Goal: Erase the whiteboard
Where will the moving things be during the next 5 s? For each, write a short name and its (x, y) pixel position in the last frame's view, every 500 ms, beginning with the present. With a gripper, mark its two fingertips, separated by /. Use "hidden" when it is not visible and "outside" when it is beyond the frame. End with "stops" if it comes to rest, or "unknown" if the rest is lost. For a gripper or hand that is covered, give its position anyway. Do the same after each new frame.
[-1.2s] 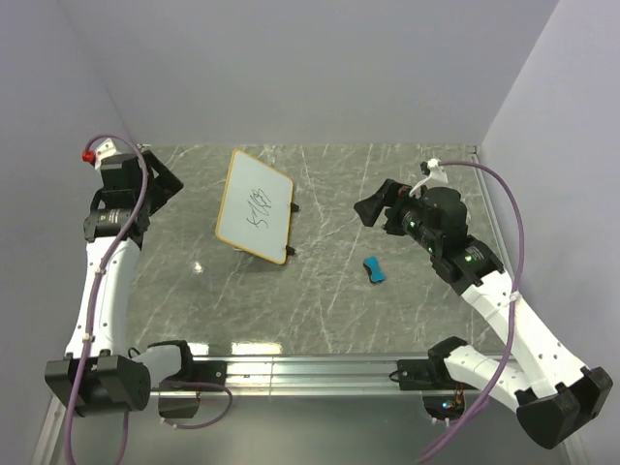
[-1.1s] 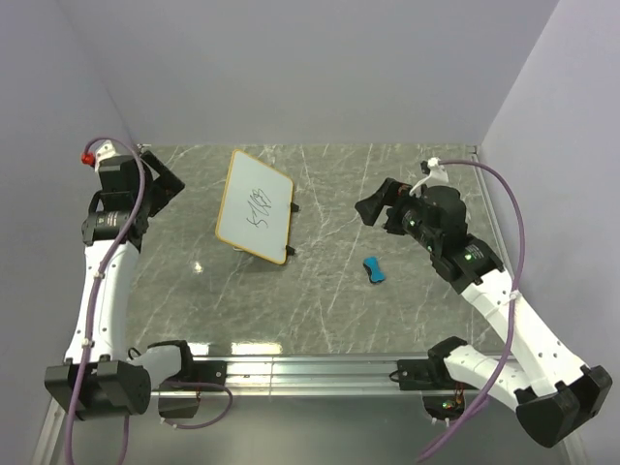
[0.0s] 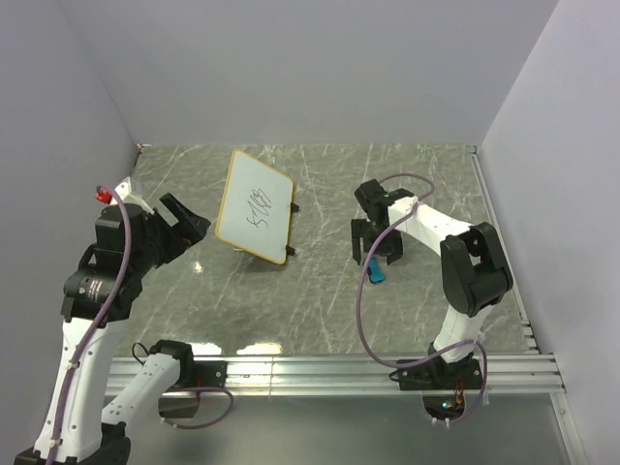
yellow-framed whiteboard: (256, 206) (256, 206) (256, 206) (256, 206) (256, 206) (259, 205) (267, 207) (280, 212) stops
blue eraser: (374, 269) (374, 269) (369, 264) (340, 233) (318, 190) (291, 188) (269, 191) (270, 199) (293, 231) (278, 237) (281, 232)
robot's left gripper: (179, 240)/(207, 220) (180, 245)/(206, 225) (186, 239)/(207, 222) (170, 176)/(199, 158) (207, 180)/(225, 169) (237, 192)/(240, 191) (251, 186)/(251, 186) (266, 196)/(266, 195) stops
robot's right gripper: (361, 262)/(388, 262) (365, 271)/(385, 271) (373, 270)/(374, 270) (339, 235)/(339, 235) (318, 191)/(320, 191) (290, 191)/(293, 192) (269, 187)/(271, 188) (264, 199)/(267, 200) (290, 231)/(293, 231) (282, 240)/(286, 240) (259, 235)/(263, 235)

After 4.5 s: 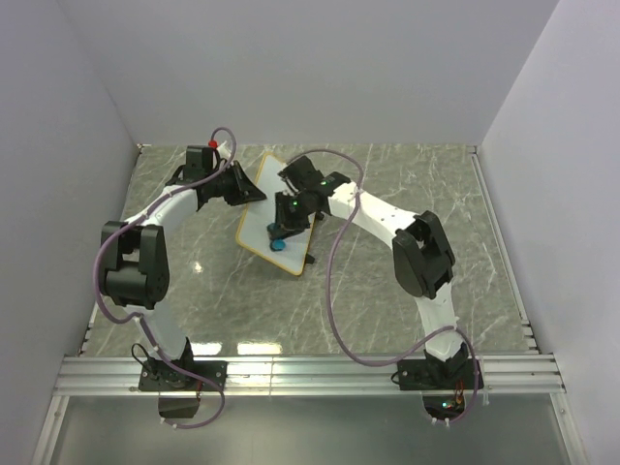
blue eraser: (276, 237) (282, 232) (289, 226) (281, 210) (286, 210) (293, 205) (285, 193) (315, 214) (355, 238) (370, 249) (369, 249)
robot's left gripper: (265, 198)/(265, 198) (264, 199)/(264, 199) (265, 198)/(265, 198) (266, 197)/(266, 197) (266, 197)/(266, 197) (266, 196)/(266, 196) (265, 198)/(266, 198) (270, 195)/(270, 195) (266, 220)/(282, 214) (256, 215)/(282, 207) (204, 207)/(234, 195)
robot's right gripper: (274, 238)/(278, 238) (262, 234)/(265, 234) (298, 232)/(303, 234) (268, 200)/(272, 202) (292, 219)/(296, 221) (292, 206)/(296, 209) (276, 184)/(279, 187) (309, 224)/(313, 226) (357, 234)/(362, 236) (360, 247)/(385, 253) (347, 196)/(370, 200)

